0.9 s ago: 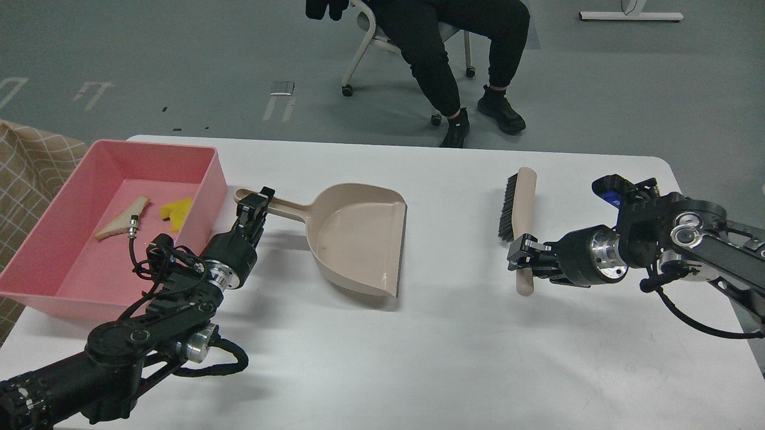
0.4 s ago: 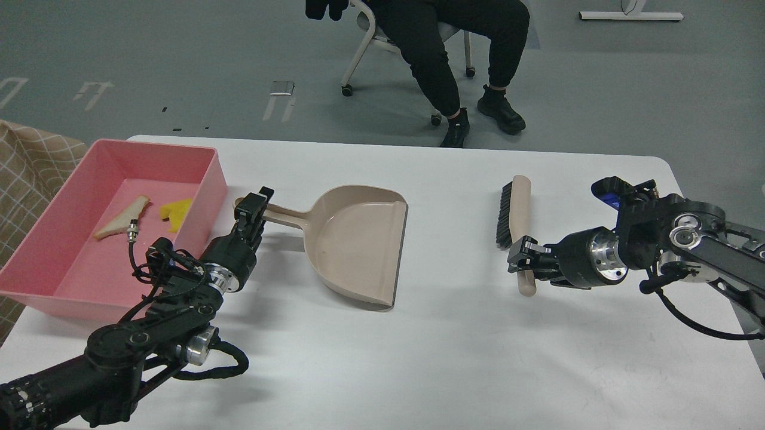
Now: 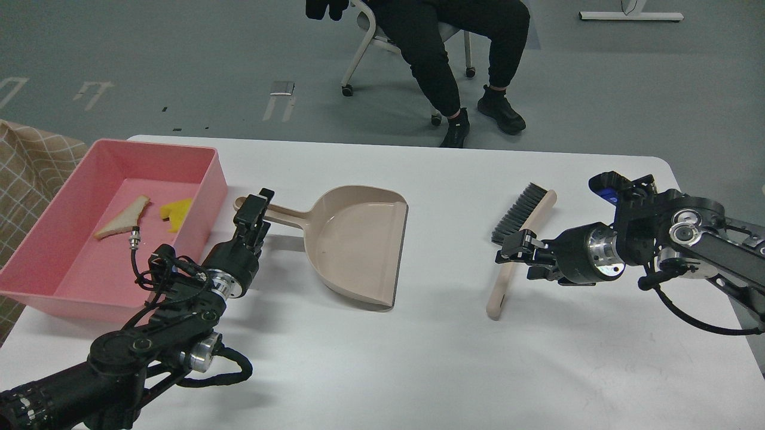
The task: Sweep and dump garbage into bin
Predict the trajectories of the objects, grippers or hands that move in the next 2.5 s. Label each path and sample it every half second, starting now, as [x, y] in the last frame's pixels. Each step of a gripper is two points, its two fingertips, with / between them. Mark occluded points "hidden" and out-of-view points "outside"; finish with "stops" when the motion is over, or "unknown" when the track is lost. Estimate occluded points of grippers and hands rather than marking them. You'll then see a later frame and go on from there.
robot's left gripper: [270, 191]/[268, 223] [266, 194]/[265, 227] [272, 206]/[276, 241] [248, 74]/[253, 113] outside outside
robot's right gripper: [496, 256]/[529, 275] [497, 255]/[531, 273] [520, 240]/[560, 260] [509, 122]/[539, 159] outside/[472, 34] outside

